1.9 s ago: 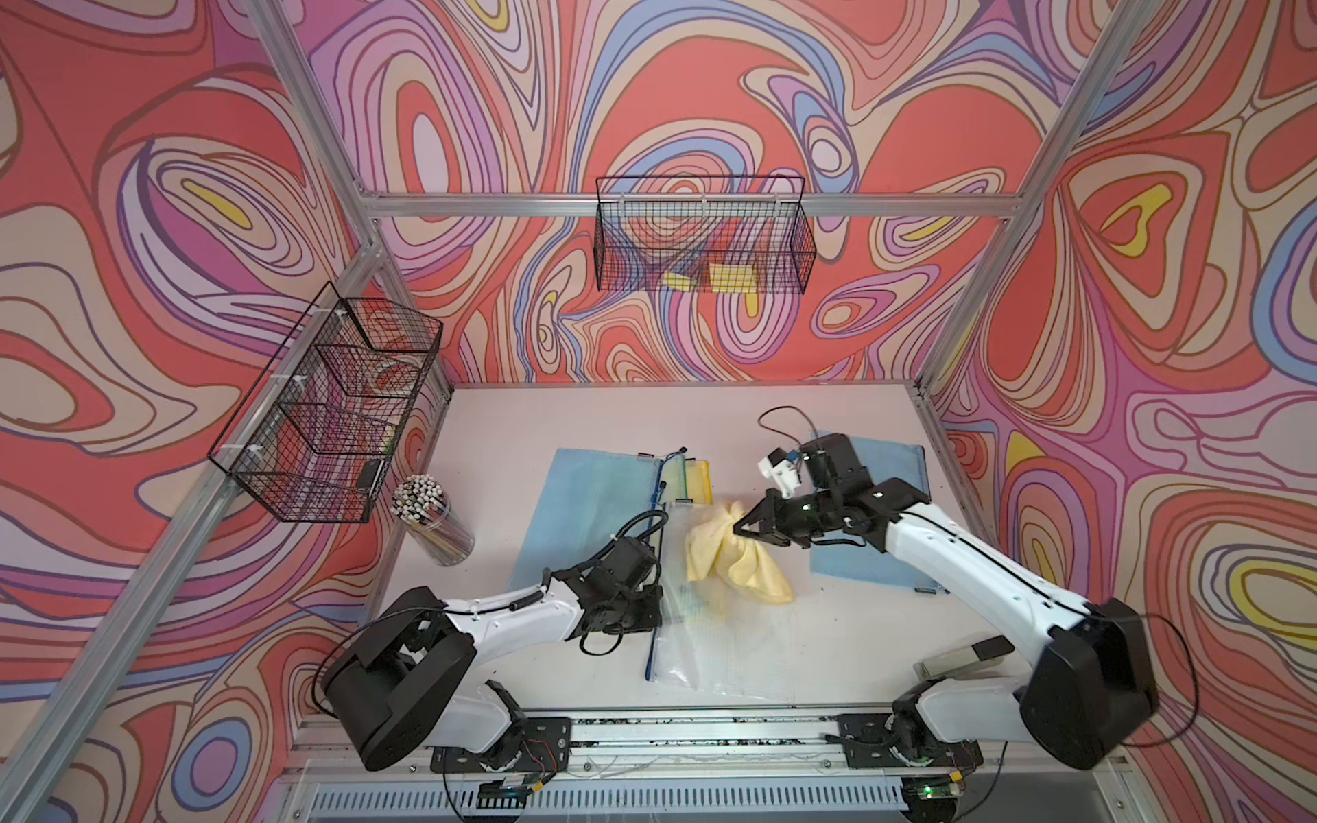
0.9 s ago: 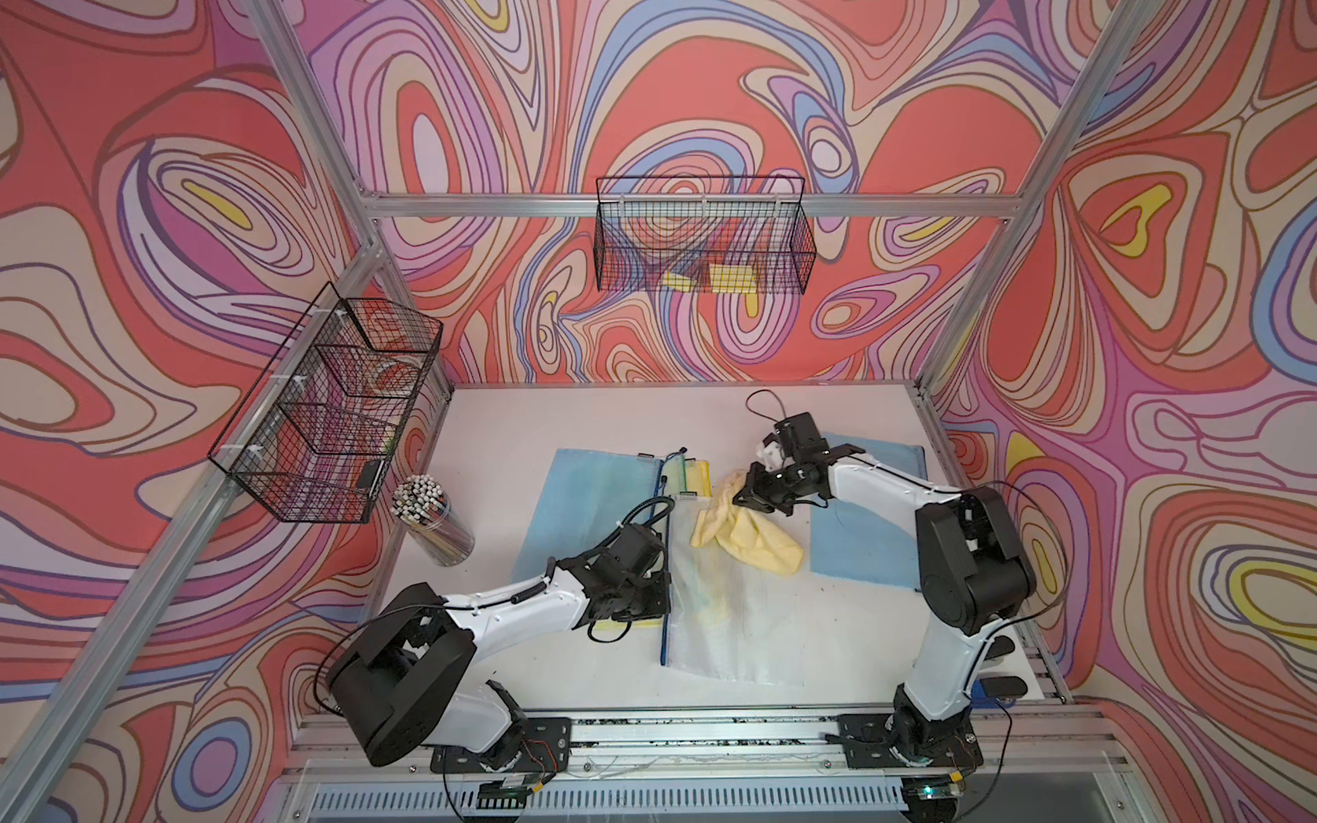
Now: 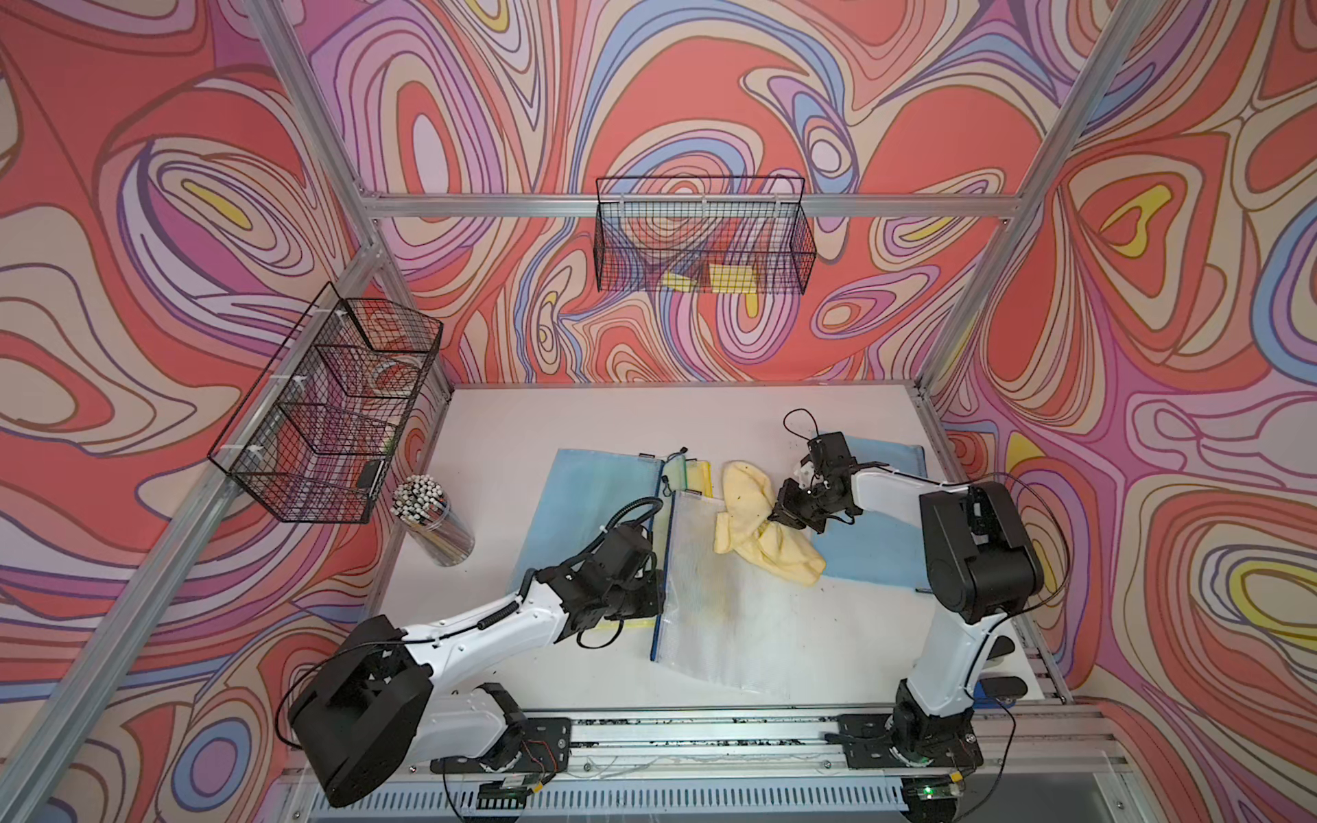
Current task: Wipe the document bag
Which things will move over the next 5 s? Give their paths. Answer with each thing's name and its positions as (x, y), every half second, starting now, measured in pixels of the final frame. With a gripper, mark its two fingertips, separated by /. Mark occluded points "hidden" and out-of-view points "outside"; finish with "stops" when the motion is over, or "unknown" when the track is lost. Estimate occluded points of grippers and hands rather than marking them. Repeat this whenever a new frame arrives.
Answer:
yellow cloth: (761, 529) (698, 576) (755, 551) (730, 563) (706, 574) (733, 566) (685, 603) (745, 610) (696, 608) (777, 617) (799, 613)
clear document bag: (733, 588) (726, 588) (728, 582) (717, 572) (706, 562) (702, 562) (698, 562) (680, 558) (677, 558) (664, 554) (589, 530)
robot's left gripper: (663, 597)/(663, 597) (657, 601)/(657, 601) (662, 589)/(662, 589) (655, 580)/(655, 580) (645, 570)/(645, 570) (636, 572)/(636, 572) (634, 573)/(634, 573) (621, 570)/(621, 570) (622, 569)/(622, 569) (611, 564)/(611, 564) (536, 506)/(536, 506)
robot's right gripper: (769, 518)/(770, 519) (671, 574)/(672, 574) (762, 544)/(763, 545) (695, 553)/(696, 553) (698, 579)/(699, 580) (713, 559)/(714, 559) (657, 601)/(658, 602) (749, 603)/(750, 604) (640, 602)/(641, 602) (753, 617)/(754, 617) (776, 601)/(777, 602)

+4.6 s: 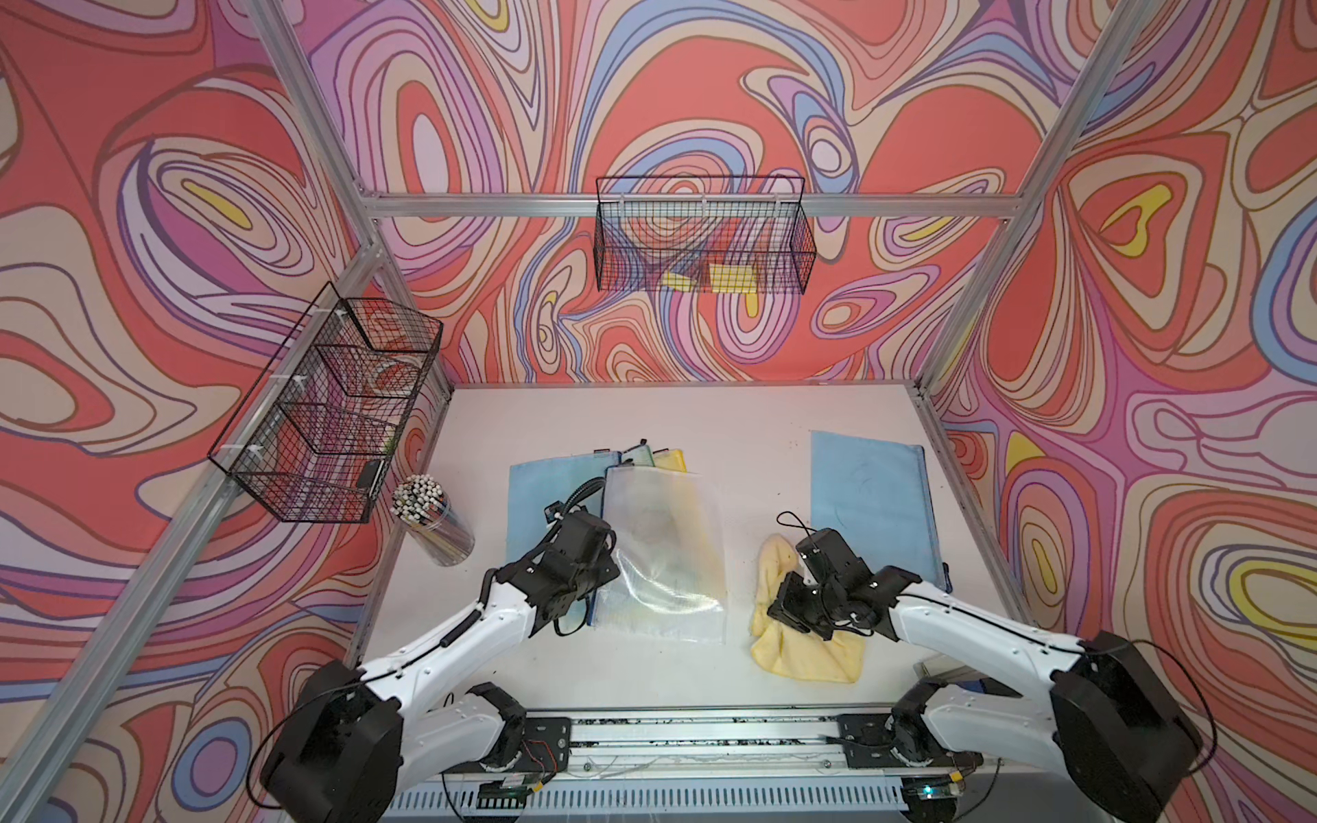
yellow cloth: (800, 619) (799, 612) (803, 609) (823, 605) (856, 613) (833, 613) stops
clear document bag: (661, 553) (598, 535) (642, 560) (716, 613) (726, 617) (724, 615) (724, 615) (725, 615) (728, 612) (731, 609) (736, 604)
robot's left gripper: (602, 561)/(602, 561) (533, 494)/(533, 494) (658, 499)/(658, 499) (745, 541)/(758, 549) (684, 516)/(735, 528) (611, 616)/(645, 604) (623, 644)/(647, 628) (651, 644)/(669, 632) (656, 636)/(668, 628) (660, 627)/(671, 620) (671, 617)/(678, 613)
robot's right gripper: (770, 613)/(771, 614) (776, 602)/(777, 603) (795, 595)/(797, 595) (828, 588)/(829, 589) (860, 581)/(861, 582) (817, 578)/(819, 579) (807, 576)/(808, 577) stops

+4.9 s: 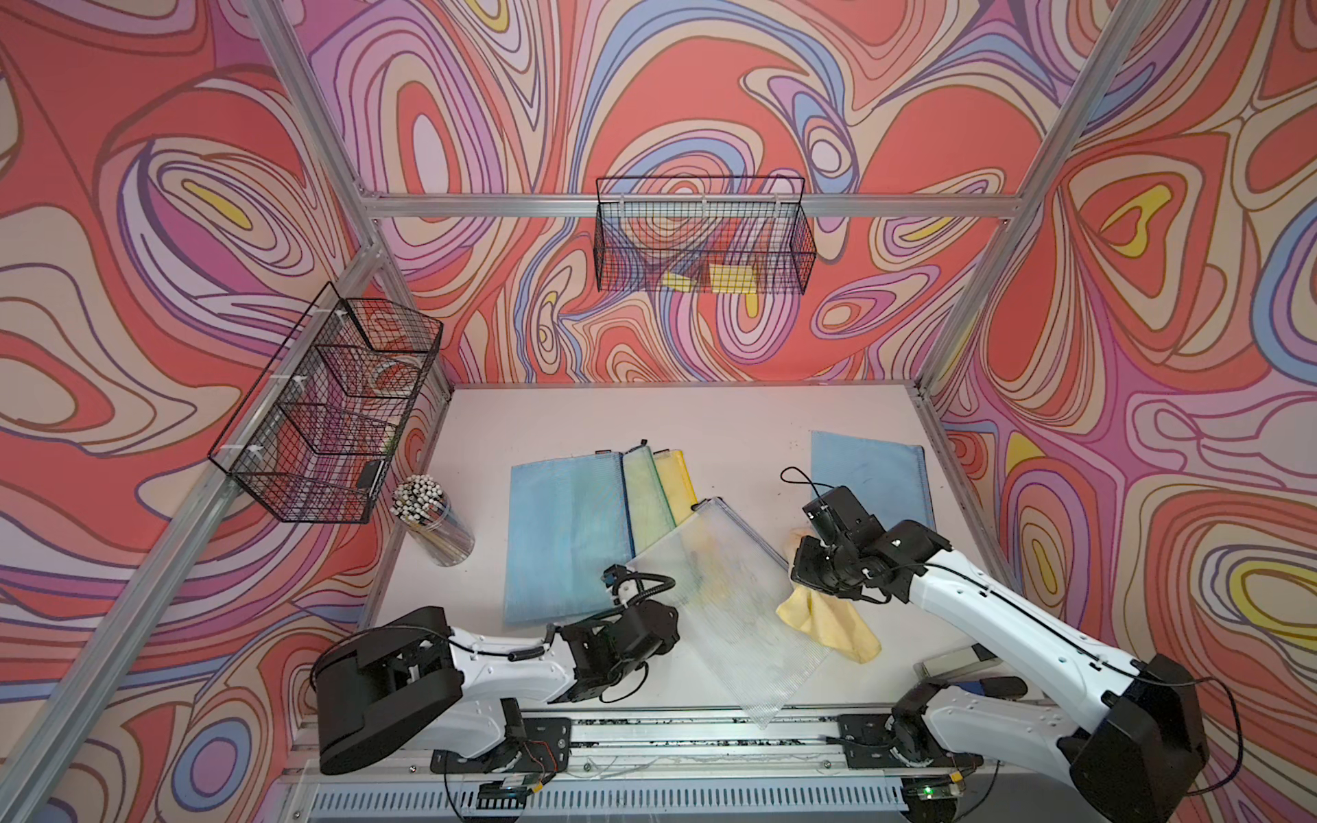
yellow cloth: (825, 609) (823, 608) (809, 599) (781, 582) (752, 564) (725, 555) (725, 549) (725, 541) (717, 534) (722, 542) (707, 571)
robot's left gripper: (669, 617)/(677, 613) (678, 611)/(683, 609) (692, 591)/(692, 591) (681, 593)/(681, 593) (676, 589)/(676, 589) stops
robot's right gripper: (802, 572)/(803, 573) (801, 572)/(802, 573) (785, 564)/(786, 565) (697, 515)/(698, 515) (715, 545)/(716, 545) (728, 544)/(729, 544) (688, 547)/(689, 547) (733, 540)/(734, 540) (672, 538)/(673, 539) (743, 530)/(743, 531) (680, 573)/(681, 574)

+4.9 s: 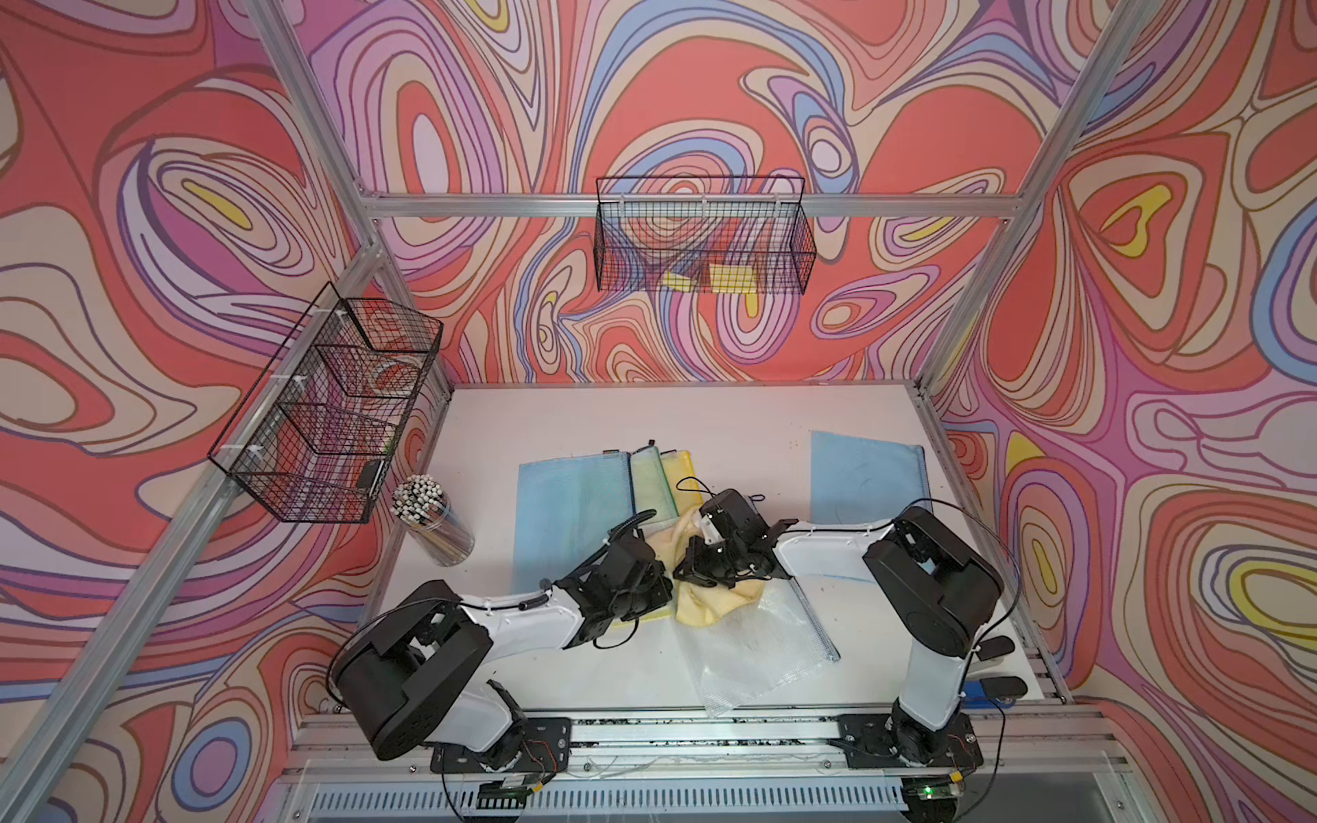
yellow cloth: (706, 570) (711, 574) (718, 580) (792, 572) (749, 583) (723, 593) (726, 601) (729, 608) (732, 616) (731, 617) (784, 606)
clear document bag: (745, 599) (739, 597) (733, 593) (730, 580) (728, 579) (723, 578) (714, 578) (711, 578) (708, 578) stops
robot's left gripper: (671, 585)/(671, 585) (668, 583)/(668, 583) (674, 566)/(674, 566) (659, 564)/(659, 564) (659, 567)/(659, 567) (653, 560)/(653, 560) (650, 561)/(650, 561) (646, 559)/(646, 559) (641, 565)/(641, 565) stops
robot's right gripper: (677, 575)/(678, 575) (760, 556)/(761, 557) (691, 589)/(692, 590) (785, 574)/(786, 575) (691, 581)/(692, 581) (767, 585)/(768, 586) (700, 590)/(701, 590) (728, 613)/(730, 614) (740, 606)/(741, 606) (686, 632)/(687, 632) (785, 605)/(786, 606)

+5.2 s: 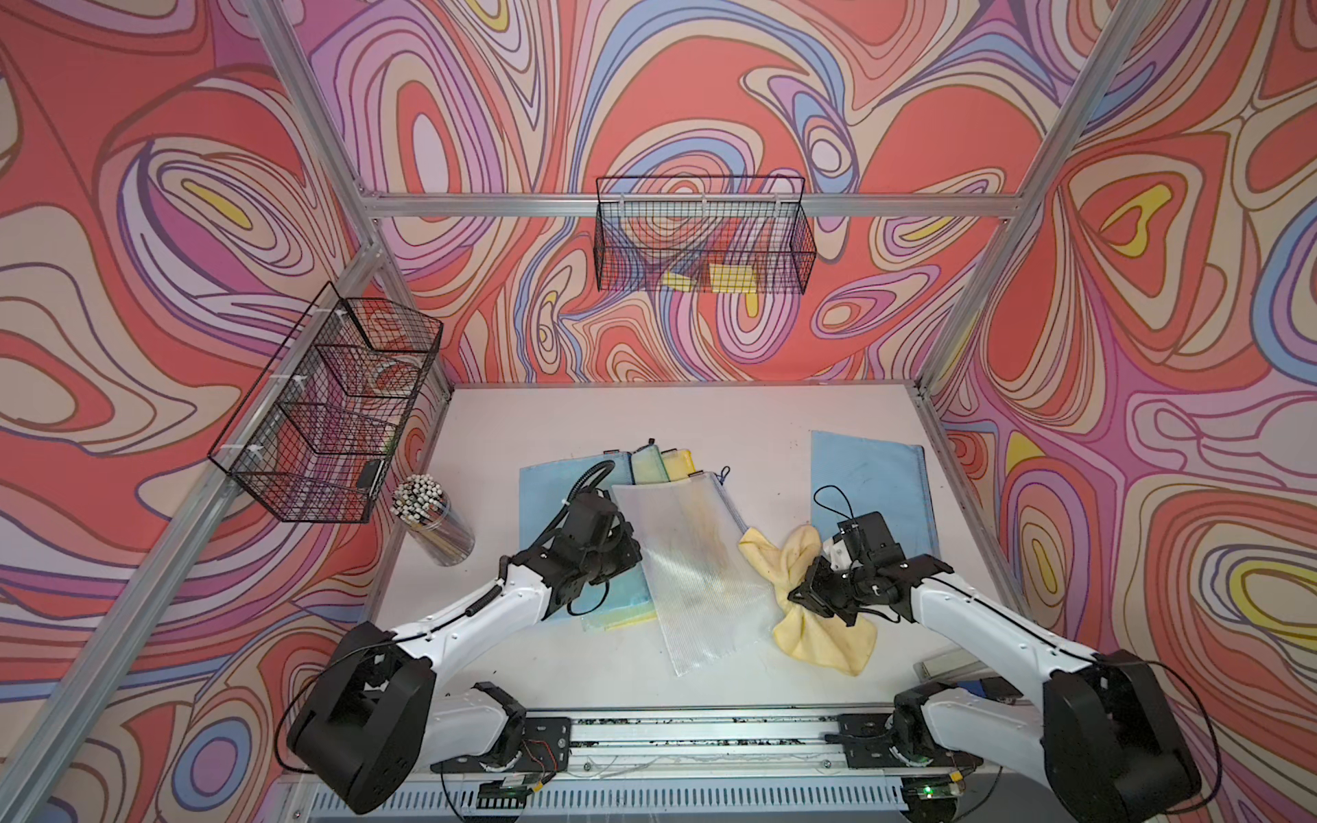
yellow cloth: (809, 603) (836, 558) (908, 558) (930, 568) (902, 561) (863, 558) (818, 558) (817, 558) (818, 558) (821, 558) (806, 550)
clear document bag: (700, 568) (700, 504) (813, 463) (879, 486) (880, 537) (881, 558) stops
blue document bag: (582, 537) (582, 537) (582, 537) (582, 537) (582, 537) (582, 537) (582, 537) (583, 537) (606, 526) (713, 473) (713, 582)
robot's left gripper: (638, 546)/(638, 546) (678, 442)/(678, 442) (824, 396)/(824, 396) (877, 412)/(877, 412) (823, 510)/(824, 510) (773, 476)/(813, 478) (639, 509)/(675, 514) (627, 535)/(653, 539) (645, 537)/(645, 537) (720, 464)/(720, 464) (655, 578)/(655, 578)
robot's right gripper: (791, 598)/(792, 599) (836, 537)/(837, 537) (915, 531)/(917, 532) (938, 539)/(940, 540) (913, 532)/(914, 533) (859, 530)/(860, 531) (817, 529)/(818, 530) (819, 529)/(820, 530) (818, 530)/(819, 531) (822, 528)/(823, 529) (810, 524)/(811, 524)

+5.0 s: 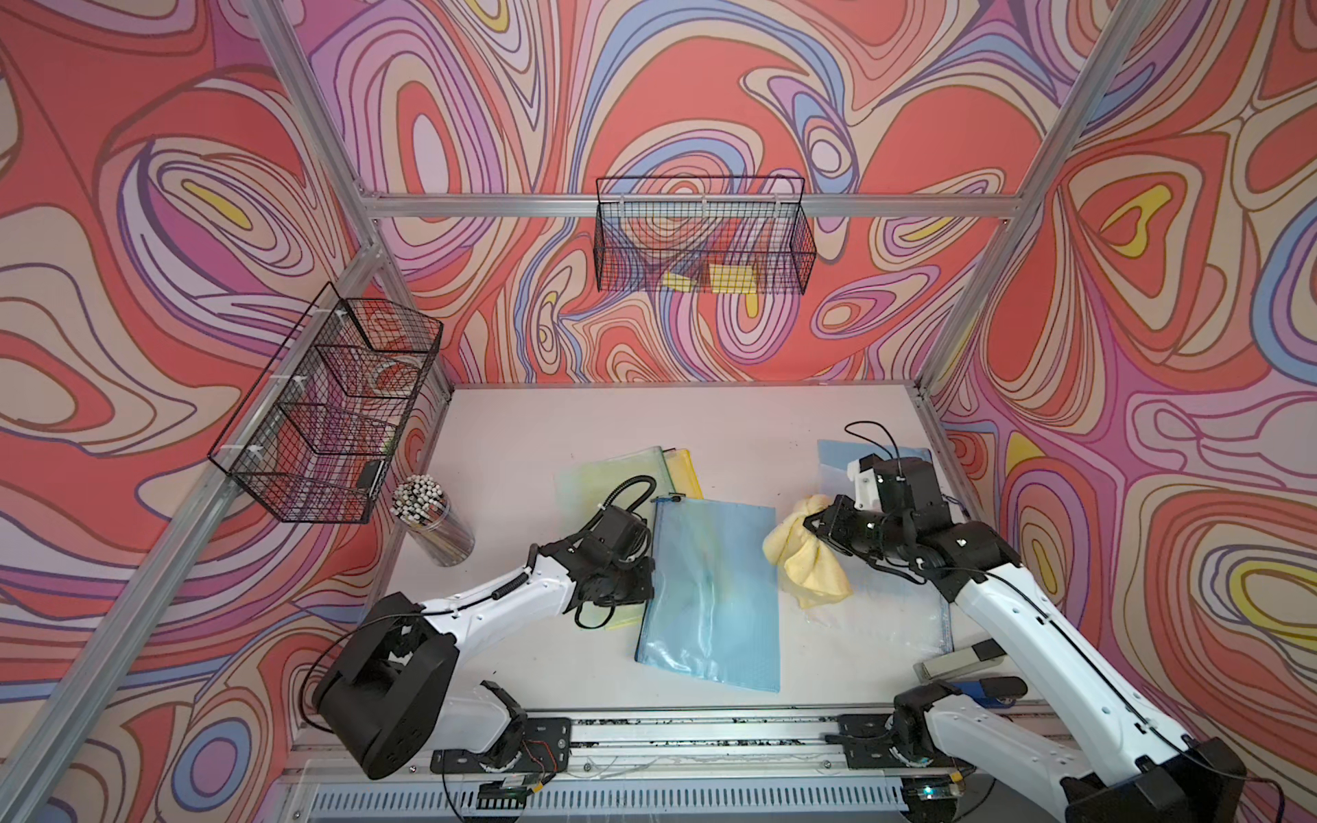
yellow cloth: (805, 549) (687, 573) (686, 567) (725, 541) (738, 543) (748, 548) (735, 552) (698, 552) (698, 530) (692, 524) (733, 512)
robot's right gripper: (807, 522)/(808, 523) (667, 565)/(669, 565) (705, 561)/(706, 561) (744, 525)/(753, 529) (737, 515)/(775, 518) (737, 537)/(771, 536) (739, 542)/(740, 542) (678, 554)/(679, 554) (734, 519)/(736, 519) (649, 529)/(651, 529) (730, 510)/(731, 510)

